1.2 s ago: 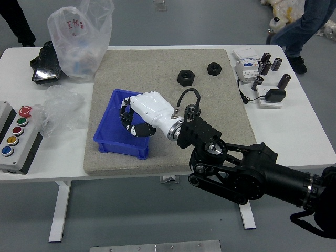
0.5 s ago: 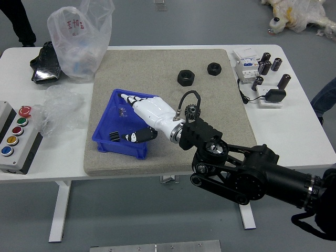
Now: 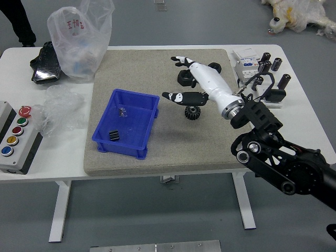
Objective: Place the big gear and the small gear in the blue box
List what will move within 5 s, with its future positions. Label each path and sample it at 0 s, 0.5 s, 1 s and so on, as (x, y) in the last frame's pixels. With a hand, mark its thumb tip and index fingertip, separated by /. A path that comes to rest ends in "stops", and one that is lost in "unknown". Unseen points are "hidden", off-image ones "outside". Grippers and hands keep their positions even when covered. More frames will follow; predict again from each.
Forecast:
big black gear: (193, 112) (193, 112) (193, 112) (193, 112) (193, 112) (192, 112) (190, 114) (189, 113) (189, 114) (184, 109) (157, 102)
white and black robot hand: (163, 94)/(172, 58) (205, 102)/(215, 70) (206, 115)/(214, 85) (194, 118)/(203, 88) (187, 122)/(192, 93) (191, 119)/(190, 103) (190, 121)/(188, 106) (185, 122)/(182, 94) (186, 126)/(185, 102) (183, 119)/(182, 100) (157, 113)/(154, 92)

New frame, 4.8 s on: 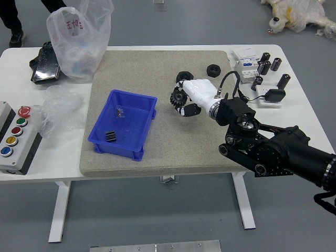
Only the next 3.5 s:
small black gear: (111, 137) (111, 137) (107, 141) stops
big black gear: (178, 98) (126, 106) (115, 129) (120, 139) stops
white and black robot hand: (177, 108)/(176, 88) (127, 119)/(120, 97) (110, 131)/(105, 92) (106, 101)/(111, 51) (187, 56)/(190, 28) (275, 70)/(260, 48) (295, 56)/(280, 56) (287, 55)/(272, 55)

